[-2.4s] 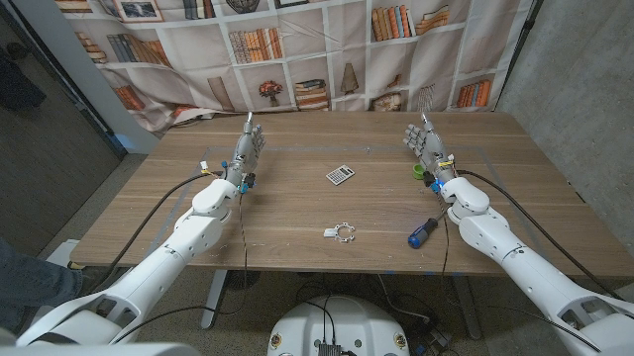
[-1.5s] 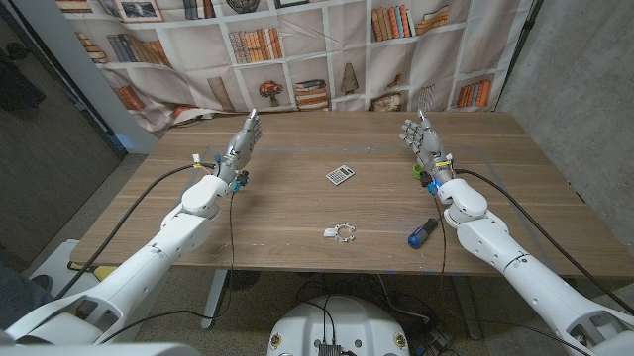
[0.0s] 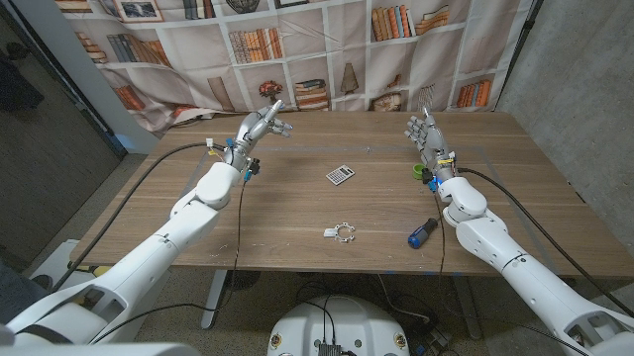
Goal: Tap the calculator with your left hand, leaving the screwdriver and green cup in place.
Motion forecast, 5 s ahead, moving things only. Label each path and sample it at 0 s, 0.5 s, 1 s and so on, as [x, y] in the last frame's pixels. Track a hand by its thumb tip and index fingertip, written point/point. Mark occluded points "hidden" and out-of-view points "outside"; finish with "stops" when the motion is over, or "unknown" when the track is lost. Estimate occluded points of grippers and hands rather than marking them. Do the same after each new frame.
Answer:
left robot hand: [281, 102]/[291, 127] [282, 99]/[294, 123] [283, 97]/[298, 119] [285, 95]/[301, 117] [291, 93]/[305, 125] [302, 96]/[309, 128] [313, 99]/[310, 129] [324, 107]/[316, 133] [331, 121]/[320, 140] [334, 132]/[322, 146] [333, 142]/[322, 152]

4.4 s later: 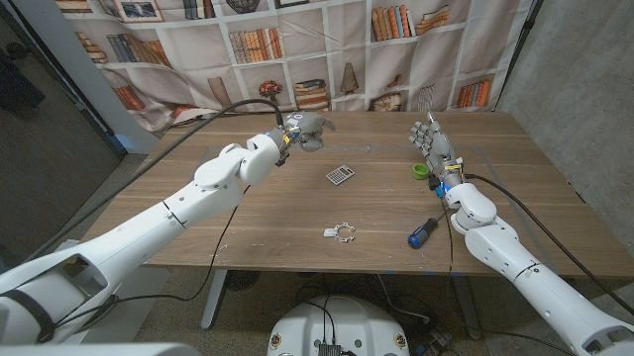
left robot hand: [334, 130]/[322, 145] [333, 140]/[322, 151] [332, 148]/[321, 156] [330, 154]/[320, 161] [332, 158]/[322, 164] [335, 161]/[326, 165] [336, 163]/[327, 167] [337, 166]/[330, 171] [338, 168]/[333, 175] stops

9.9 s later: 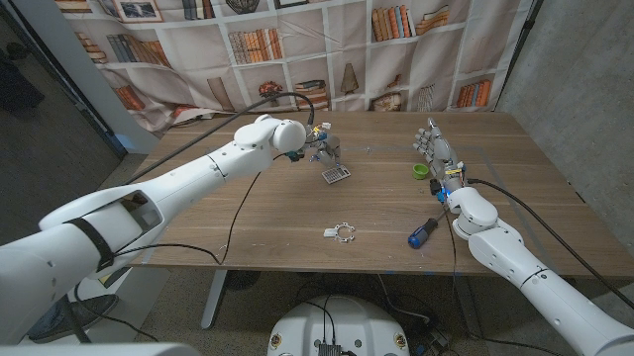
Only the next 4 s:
left robot hand: [337, 163]/[330, 168] [337, 158]/[329, 161] [337, 151]/[330, 154] [341, 140]/[334, 146] [344, 127]/[340, 135] [339, 106]/[343, 116] [318, 94]/[325, 98] [295, 93]/[303, 92] [280, 96]/[288, 94]

